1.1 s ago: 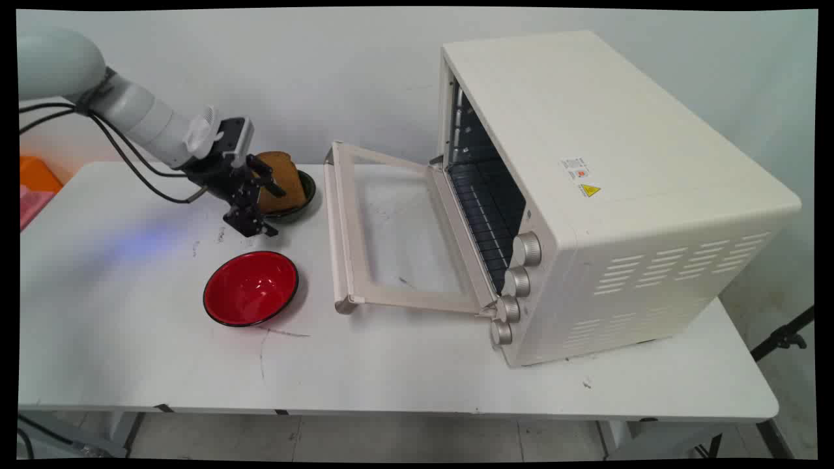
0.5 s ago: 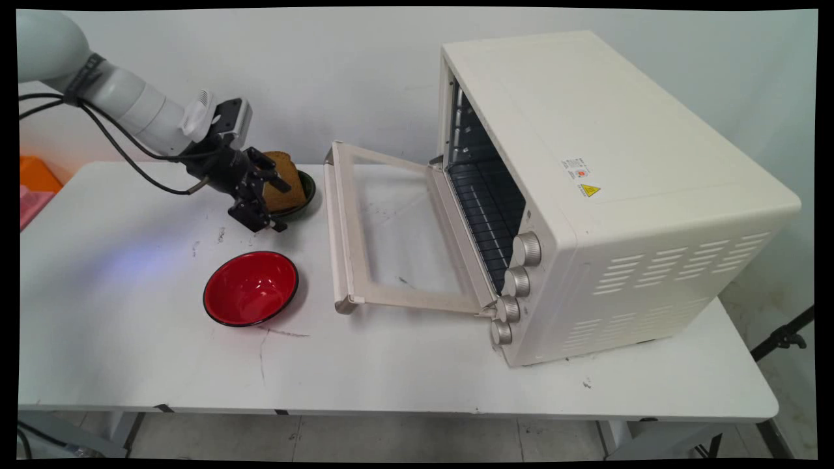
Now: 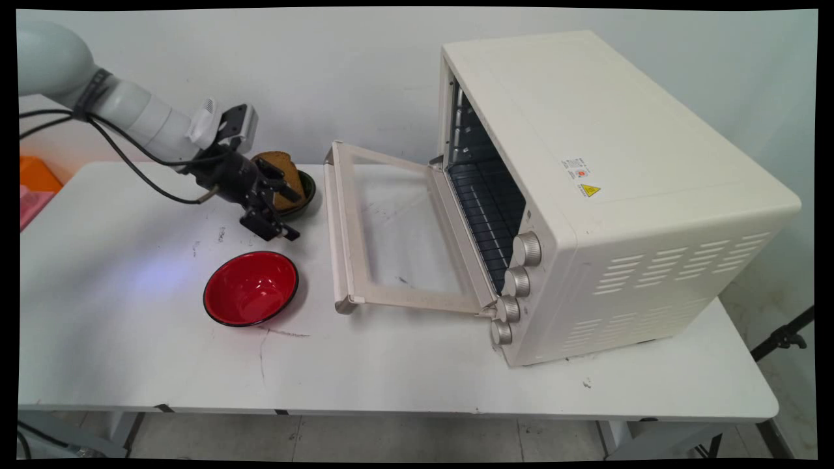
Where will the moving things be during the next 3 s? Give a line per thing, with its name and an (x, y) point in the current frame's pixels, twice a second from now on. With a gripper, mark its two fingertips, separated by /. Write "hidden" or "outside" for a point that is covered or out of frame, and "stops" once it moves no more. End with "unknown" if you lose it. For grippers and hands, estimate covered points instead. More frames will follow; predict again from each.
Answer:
oven door with glass window: (397, 229) (397, 229) (397, 229) (399, 225) (401, 220) (410, 210) (425, 198)
robot gripper: (300, 199)/(297, 236) (320, 220)/(320, 242) (331, 233)/(331, 240) (343, 229)/(343, 235) (356, 224)/(356, 231) (373, 207)/(373, 213) (396, 184)/(395, 190)

